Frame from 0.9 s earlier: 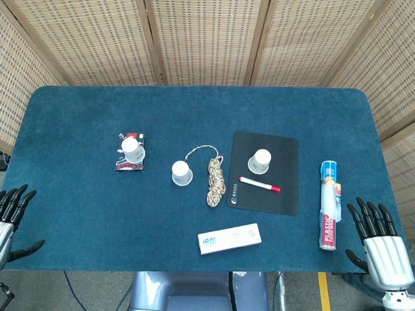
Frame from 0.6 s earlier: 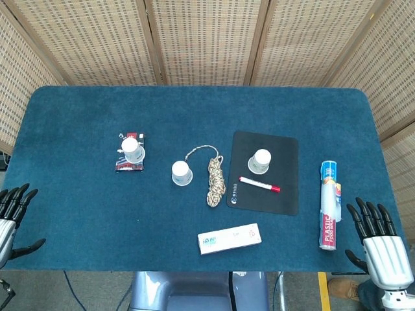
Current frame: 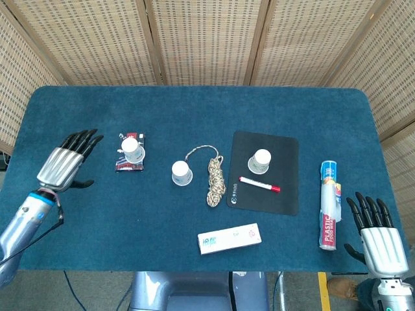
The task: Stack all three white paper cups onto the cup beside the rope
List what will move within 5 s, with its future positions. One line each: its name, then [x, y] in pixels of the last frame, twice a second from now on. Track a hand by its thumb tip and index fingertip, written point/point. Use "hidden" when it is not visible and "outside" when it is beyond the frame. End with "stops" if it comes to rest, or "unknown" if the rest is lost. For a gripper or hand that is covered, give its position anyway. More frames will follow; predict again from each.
white paper cup: [133, 150] [133, 150] [135, 150] [136, 150] [165, 168] [173, 165] [178, 167] [182, 172] stops
left robot hand: [93, 181]/[103, 136] [117, 161]/[130, 128] [131, 156]/[139, 129] [133, 156]/[138, 135] [158, 176]/[166, 152] [167, 172]/[176, 150] [166, 174]/[180, 143] [142, 169]/[151, 123] [85, 187]/[78, 140] [61, 195]/[49, 147] [59, 194]/[47, 146]
right robot hand: [345, 244]/[348, 198] [350, 241]/[354, 194] [351, 239]/[357, 193] [353, 238]/[358, 192] [353, 239]/[358, 192] [355, 238]/[361, 192] [354, 238]/[361, 192] [346, 232]/[348, 186] [309, 206]/[299, 162] [274, 182]/[262, 144] [263, 172]/[254, 141]

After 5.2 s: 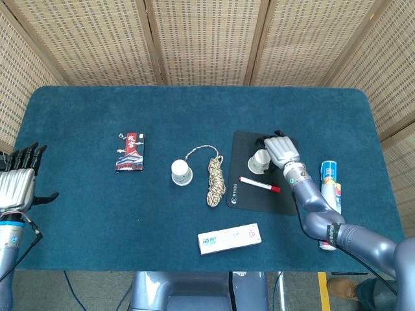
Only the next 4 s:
white paper cup: [259, 162] [259, 162] [254, 161] [222, 154] [195, 160] [184, 163] [182, 166] stops
right robot hand: [265, 171]/[256, 143] [267, 168]/[262, 146] [262, 166]/[257, 145] [233, 161]/[227, 139] [204, 166]/[197, 143] [193, 169]/[184, 146] [195, 171]/[182, 140] [217, 169]/[196, 126] [241, 163]/[218, 121]

